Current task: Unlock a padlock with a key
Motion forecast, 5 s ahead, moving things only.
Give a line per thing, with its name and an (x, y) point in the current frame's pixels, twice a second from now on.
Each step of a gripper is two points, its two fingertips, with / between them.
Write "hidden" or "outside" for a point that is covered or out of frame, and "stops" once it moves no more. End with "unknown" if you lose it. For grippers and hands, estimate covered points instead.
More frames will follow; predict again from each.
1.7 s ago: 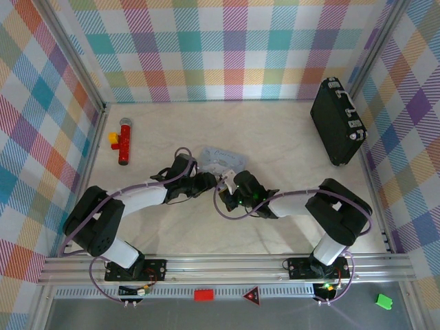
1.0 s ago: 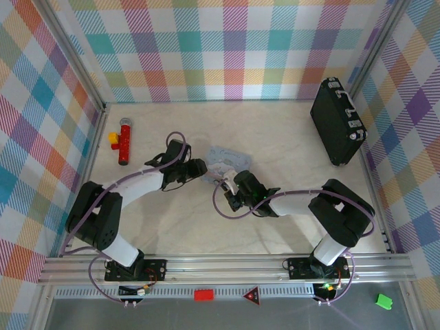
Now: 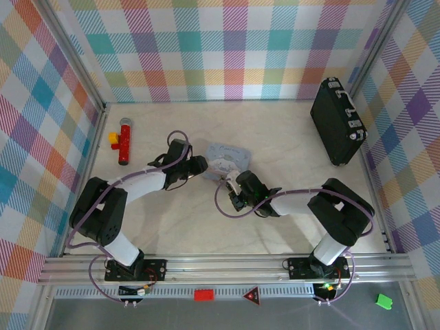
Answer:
blue-grey printed box: (226, 164) (213, 162) (210, 163) (210, 163) (209, 163) (208, 164) stops
small black padlock: (223, 181) (222, 177) (223, 176) (223, 175) (224, 175) stops
robot's left gripper: (197, 167)/(205, 164) (193, 176)/(201, 173) (197, 179)/(205, 176) (200, 180)/(208, 177) (204, 181)/(212, 178) (208, 181)/(216, 179) (210, 182)/(218, 179) (211, 184)/(220, 182) (208, 192)/(217, 190) (198, 184)/(209, 180) (188, 179)/(200, 173)
robot's right gripper: (235, 190)/(235, 190) (231, 185)/(231, 185) (229, 185)/(229, 185) (228, 184)/(228, 184) (228, 181)/(228, 181) (227, 175)/(228, 175) (231, 168)/(231, 168) stops

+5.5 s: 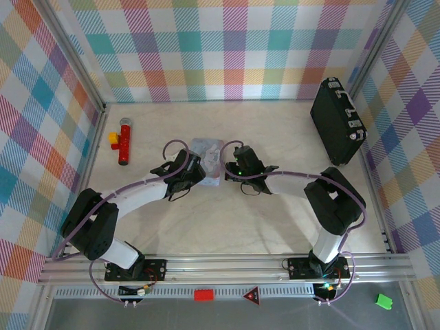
small black padlock: (224, 171) (223, 171) (224, 171) (224, 171) (222, 172) (221, 173) (219, 173) (216, 173) (215, 173) (216, 170) (218, 168)
robot's left gripper: (190, 177)/(201, 172) (191, 177)/(201, 172) (192, 177)/(202, 172) (192, 177)/(202, 172) (190, 176)/(200, 171) (182, 175)/(192, 170) (183, 175)/(193, 170) (179, 175)/(189, 170) stops
robot's right gripper: (230, 167)/(230, 167) (224, 166)/(224, 166) (231, 167)/(231, 167) (231, 174)/(237, 175) (233, 163)/(238, 164) (225, 167)/(231, 167) (219, 170)/(226, 170) (215, 171)/(225, 170) (214, 170)/(218, 170) (216, 174)/(218, 174) (218, 167)/(220, 167)

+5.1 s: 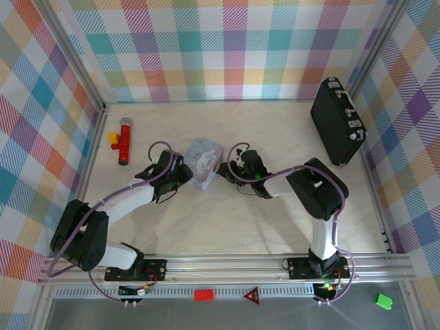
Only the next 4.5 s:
blue-grey printed box: (202, 164) (204, 152) (206, 141) (207, 137) stops
small black padlock: (218, 168) (238, 170) (258, 173) (267, 175) stops
robot's left gripper: (180, 177)/(189, 172) (187, 163)/(196, 159) (188, 144)/(198, 142) (171, 146)/(184, 144) (135, 154)/(156, 147) (113, 173)/(135, 161) (123, 167)/(146, 159) (137, 164)/(161, 162) stops
robot's right gripper: (219, 166)/(220, 167) (248, 161)/(250, 162) (267, 172)/(269, 172) (266, 174)/(273, 175) (280, 160)/(295, 160) (298, 161)/(323, 165) (295, 160)/(319, 159) (290, 161)/(313, 160) (293, 158)/(316, 158) (293, 158)/(316, 158)

